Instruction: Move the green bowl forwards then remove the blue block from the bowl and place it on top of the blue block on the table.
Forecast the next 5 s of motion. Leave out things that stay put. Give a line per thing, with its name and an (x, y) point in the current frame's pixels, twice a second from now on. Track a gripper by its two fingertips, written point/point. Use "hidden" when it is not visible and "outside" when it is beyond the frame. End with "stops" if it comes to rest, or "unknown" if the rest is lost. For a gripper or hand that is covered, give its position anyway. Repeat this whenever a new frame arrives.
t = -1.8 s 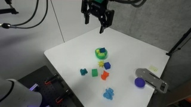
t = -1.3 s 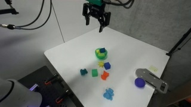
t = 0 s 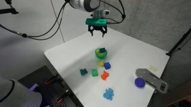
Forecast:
green bowl: (101, 53) (101, 53) (101, 53) (101, 53) (101, 54) (100, 54) (99, 55) (97, 56) (93, 58) (91, 59) (91, 59)
dark blue block: (102, 50) (102, 50) (102, 50) (102, 50) (102, 50) (101, 51) (100, 51) (98, 52) (94, 55) (93, 56) (93, 56)
yellow toy duck: (98, 52) (98, 52) (98, 52) (98, 52) (98, 52) (97, 52) (96, 53) (93, 54) (90, 57) (88, 57) (88, 57)
yellow-green block: (101, 54) (101, 54) (101, 54) (101, 54) (101, 55) (100, 55) (99, 56) (97, 57) (93, 59) (92, 60) (92, 60)
gripper: (102, 37)/(93, 36) (102, 39)/(92, 37) (99, 46)/(90, 46) (99, 50)/(91, 50) (98, 53)/(91, 53) (97, 55)/(90, 55) (95, 56)/(88, 56) (92, 58)/(85, 58) (86, 61)/(79, 61) (88, 57)/(80, 57) (94, 54)/(86, 53)

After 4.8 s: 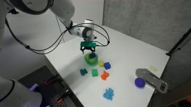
dark blue block: (93, 56) (93, 56) (93, 56) (93, 56) (93, 55) (95, 52) (100, 53) (106, 59) (109, 62) stops
gripper: (92, 55)/(84, 54) (96, 55)/(89, 53) (96, 56)/(90, 53) (95, 56)/(92, 54) (94, 54)/(93, 53) (96, 50)/(95, 49) (102, 50)/(101, 50) (109, 58)/(107, 58) (110, 61)/(109, 60) (109, 59)/(108, 59) (111, 55)/(106, 54)

